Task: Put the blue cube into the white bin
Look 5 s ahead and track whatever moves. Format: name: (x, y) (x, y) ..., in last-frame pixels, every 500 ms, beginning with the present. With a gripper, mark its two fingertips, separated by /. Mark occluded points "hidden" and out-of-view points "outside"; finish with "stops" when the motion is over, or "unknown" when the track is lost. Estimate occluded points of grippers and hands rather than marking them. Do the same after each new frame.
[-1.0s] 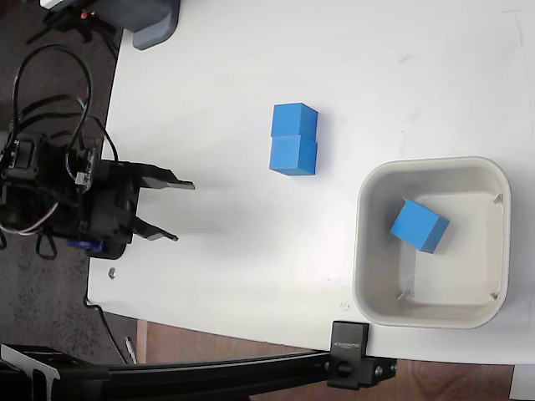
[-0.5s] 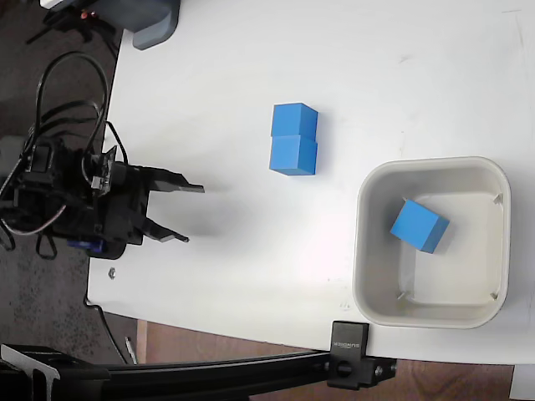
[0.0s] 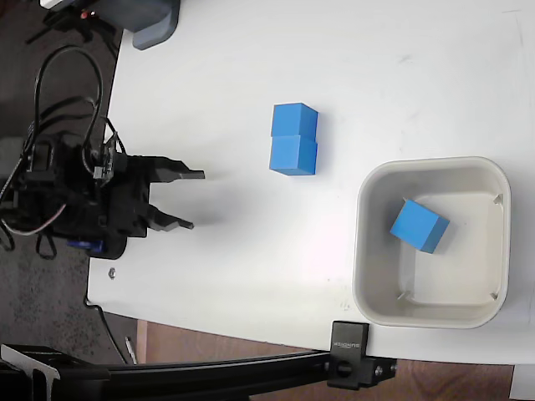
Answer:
blue cube: (293, 155) (293, 155) (293, 155) (293, 155) (293, 155) (293, 155) (293, 155) (293, 155) (293, 155) (279, 163) (313, 195)
black robot gripper: (204, 175)/(193, 226) (191, 165)/(181, 219) (206, 181)/(208, 219) (223, 187)/(237, 211) (243, 178)/(267, 189) (262, 171)/(294, 171) (271, 167)/(305, 165) (274, 164)/(308, 159) (282, 162)/(308, 155) (269, 170)/(293, 165) (298, 193)/(319, 203)

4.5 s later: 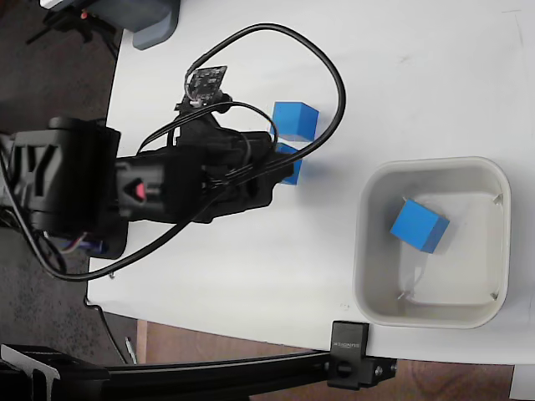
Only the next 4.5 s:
blue cube: (279, 163) (313, 195) (347, 227) (401, 224) (461, 211) (461, 213) stops
black robot gripper: (269, 170)/(293, 165) (298, 193)/(319, 203) (326, 215)/(345, 241) (350, 220)/(346, 263) (373, 220)/(341, 282) (298, 205)/(273, 263) (223, 191)/(205, 243) (207, 186)/(191, 237) (205, 183)/(190, 234) (204, 181)/(189, 232)

